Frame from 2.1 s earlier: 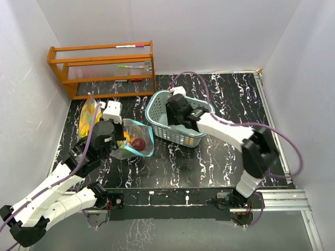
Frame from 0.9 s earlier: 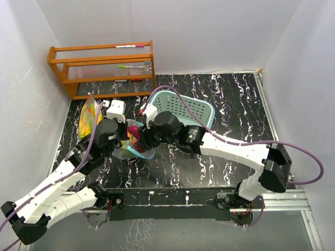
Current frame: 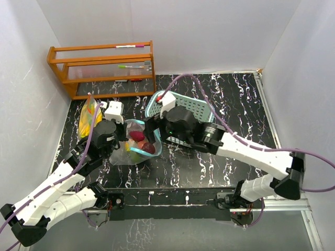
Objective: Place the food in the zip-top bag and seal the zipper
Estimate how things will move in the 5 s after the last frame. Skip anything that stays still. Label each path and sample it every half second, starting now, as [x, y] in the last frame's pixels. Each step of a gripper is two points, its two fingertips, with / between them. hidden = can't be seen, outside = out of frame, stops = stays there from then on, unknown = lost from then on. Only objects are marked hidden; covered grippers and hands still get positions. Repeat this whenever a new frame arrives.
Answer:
clear zip-top bag with blue zipper: [136, 143] [134, 143] [132, 143] [133, 144] [132, 143] [133, 144] [134, 143] [135, 145] [136, 145] [136, 144] [144, 147]
magenta sweet potato: [137, 136] [135, 135] [131, 135] [134, 136] [131, 136] [135, 137] hidden hidden hidden [143, 138] [148, 140]
orange fruit: hidden [188, 140] [188, 141] [190, 142] [189, 134] [171, 126] [149, 138] [143, 138] [140, 138] [137, 137] [141, 141]
dark red plum: [148, 149] [147, 149] [141, 151] [145, 150] [141, 151] [146, 151] hidden hidden hidden hidden hidden
pinkish peach: [142, 145] [141, 145] [135, 146] [139, 146] [135, 147] [139, 147] hidden hidden hidden hidden hidden
green and yellow mango: [131, 150] [128, 148] [123, 149] [126, 149] [122, 149] [126, 149] [127, 150] [129, 151] [130, 151] [130, 151] [138, 155]
robot's left gripper: [125, 122]/[126, 123] [126, 123]/[127, 123] [126, 124]/[127, 124] [125, 124]/[126, 124] [126, 124]/[127, 124] [129, 124]/[130, 124] [130, 122]/[131, 123] [133, 125]/[133, 125] [133, 126]/[134, 126] [134, 125]/[135, 125] [138, 125]/[139, 125]
robot's right gripper: [143, 131]/[161, 121] [174, 119]/[193, 116] [180, 131]/[198, 128] [186, 142]/[196, 140] [181, 129]/[192, 128] [160, 124]/[169, 118] [140, 140]/[148, 133] [133, 135]/[148, 127] [134, 133]/[152, 123] [149, 149]/[166, 139] [157, 147]/[169, 141]

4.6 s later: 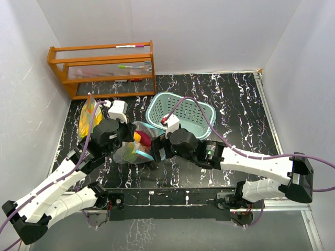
clear zip-top bag with blue zipper: [137, 144] [146, 148] [156, 151] [160, 150] [162, 146] [164, 140] [163, 138] [161, 142] [164, 144] [163, 142] [161, 142]
light teal plastic basket: [181, 120] [181, 120] [181, 120] [181, 119] [183, 117] [187, 113] stops
magenta sweet potato: [143, 138] [150, 140] [156, 142] [160, 142] [164, 139] [167, 134] [164, 130] hidden hidden hidden hidden
orange fruit: [136, 137] [143, 142] [150, 148] [154, 146] [157, 141] [160, 135] [154, 130] [161, 135] hidden hidden [161, 142]
dark red plum: hidden hidden [161, 149] [163, 146] [166, 143] [170, 139] [167, 135] hidden hidden hidden hidden
green and yellow mango: [130, 151] [141, 157] [152, 163] [156, 163] [158, 160] [157, 152] [151, 148] [152, 153] [151, 156] [153, 155] [154, 155]
robot's left gripper: [135, 125]/[136, 125] [139, 128]/[140, 128] [134, 135]/[150, 141] [141, 149]/[151, 154] [147, 150]/[155, 153] [155, 140]/[156, 140] [156, 137]/[157, 137] [156, 142]/[157, 142] [155, 141]/[157, 142] [151, 140]/[156, 143] [144, 141]/[154, 150]
robot's right gripper: [149, 151]/[166, 141] [163, 143]/[165, 142] [166, 130]/[168, 130] [169, 127]/[171, 127] [171, 123]/[172, 123] [179, 123]/[180, 123] [179, 131]/[195, 123] [159, 153]/[170, 140] [155, 156]/[166, 146] [164, 145]/[165, 144] [162, 140]/[163, 139]

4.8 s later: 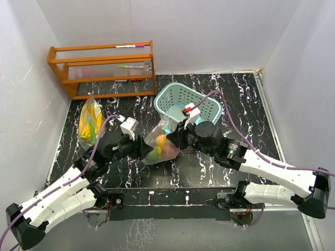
clear zip-top bag with blue zipper: [163, 141] [158, 146] [159, 153] [159, 153] [163, 150] [166, 149] [168, 148] [164, 149] [160, 151] [162, 149] [165, 147]
orange fruit: [162, 141] [161, 143] [161, 154] [161, 153] [163, 149] [166, 146] [168, 143] stops
pinkish peach: [170, 151] [166, 157] [167, 164] [167, 163] [166, 160] [166, 158] [166, 156] [162, 157] [158, 158] [160, 157] [162, 157]
green and yellow mango: [154, 154] [152, 157] [151, 166] [152, 164] [151, 159] [154, 156] [156, 153] [154, 151] [153, 150] [155, 151] [156, 151]
robot's left gripper: [145, 144]/[153, 148] [143, 132]/[153, 143] [148, 133]/[155, 146] [155, 132]/[161, 144] [159, 137]/[159, 138] [154, 138]/[155, 139] [153, 138]/[156, 147] [145, 133]/[151, 145] [137, 134]/[147, 148] [131, 127]/[145, 146] [136, 132]/[149, 150]
robot's right gripper: [166, 136]/[167, 135] [159, 146]/[160, 145] [160, 148]/[161, 147] [160, 149]/[160, 148] [161, 148]/[162, 147] [165, 146]/[167, 144] [164, 148]/[166, 146] [164, 148]/[167, 146] [167, 145]/[169, 142] [185, 133]/[188, 132] [186, 132]/[189, 131]

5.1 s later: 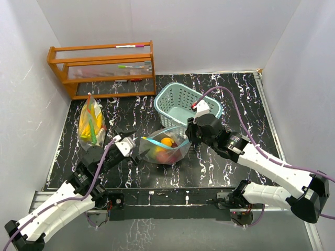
clear zip-top bag with blue zipper: [165, 147] [165, 147] [166, 146] [163, 148] [159, 152] [158, 153] [159, 153] [159, 153] [159, 153] [143, 155] [141, 156]
magenta sweet potato: [171, 159] [171, 159] [172, 159] [168, 161] [157, 167] [157, 168] [158, 167] [158, 167] [158, 167] [150, 166] [148, 167]
orange fruit: [166, 143] [166, 143] [167, 143] [164, 145] [154, 150] [153, 150] [154, 150] [154, 150] [154, 150] [141, 154] [138, 155]
dark red plum: [176, 154] [176, 154] [176, 155] [174, 155] [164, 158] [162, 158] [164, 158] [164, 158] [163, 158] [154, 154] [152, 155]
pinkish peach: [162, 157] [162, 157] [163, 157] [161, 158] [151, 163] [150, 164] [151, 163] [151, 163] [150, 163] [147, 162] [145, 163]
green and yellow mango: [157, 151] [157, 151] [157, 151] [153, 153] [143, 157] [142, 158] [143, 157] [143, 157] [142, 157] [133, 166] [131, 167]
robot's left gripper: [137, 131]/[150, 148] [144, 130]/[153, 144] [152, 138]/[152, 139] [149, 131]/[149, 132] [151, 139]/[152, 139] [152, 140]/[152, 141] [151, 140]/[152, 141] [151, 140]/[151, 140] [150, 139]/[150, 140] [147, 135]/[148, 135] [150, 138]/[150, 138]
robot's right gripper: [186, 132]/[189, 131] [186, 132]/[189, 131] [186, 132]/[189, 131] [176, 133]/[184, 124] [154, 135]/[159, 120] [147, 139]/[150, 125] [146, 141]/[147, 132] [146, 141]/[146, 134] [146, 138]/[146, 136] [153, 135]/[154, 133] [154, 136]/[154, 134]

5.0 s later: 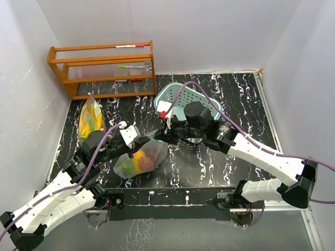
clear zip-top bag with blue zipper: [141, 156] [140, 158] [139, 158] [140, 158] [143, 158] [143, 159] [142, 159] [141, 159] [137, 158] [134, 154] [133, 148]
magenta sweet potato: [148, 167] hidden hidden hidden [150, 169] [150, 170] [150, 169] [148, 170] [142, 171] [136, 172] [130, 169]
orange fruit: [138, 155] [138, 156] [137, 156] [138, 156] [139, 158] [139, 159] [138, 158] [137, 157] [132, 158] [128, 156] [124, 153]
dark red plum: [152, 155] [150, 157] [149, 157] [151, 157] [155, 158] [155, 159] [154, 158] [153, 159] [149, 160] [146, 162] [140, 160]
pinkish peach: [145, 163] [144, 166] [143, 166] [144, 164] [149, 160] [149, 161] [148, 161] [147, 160] [142, 162] [137, 161] [130, 157]
green and yellow mango: [131, 167] [130, 167] [128, 167] [130, 168] [133, 171] [133, 172] [132, 171] [131, 171] [125, 171] [118, 167] [112, 161]
robot's left gripper: [150, 138]/[151, 139] [153, 140]/[153, 142] [152, 140]/[153, 142] [150, 137]/[151, 138] [150, 136]/[150, 136] [150, 136]/[150, 136] [149, 136]/[150, 137] [149, 136]/[149, 137] [148, 133]/[148, 134] [142, 128]/[143, 129] [131, 119]/[132, 119]
robot's right gripper: [154, 136]/[154, 134] [152, 138]/[152, 136] [150, 139]/[150, 137] [150, 143]/[151, 133] [150, 141]/[150, 127] [146, 141]/[146, 129] [144, 140]/[144, 134] [145, 138]/[145, 135] [151, 133]/[151, 131] [159, 136]/[160, 134] [168, 140]/[169, 139]

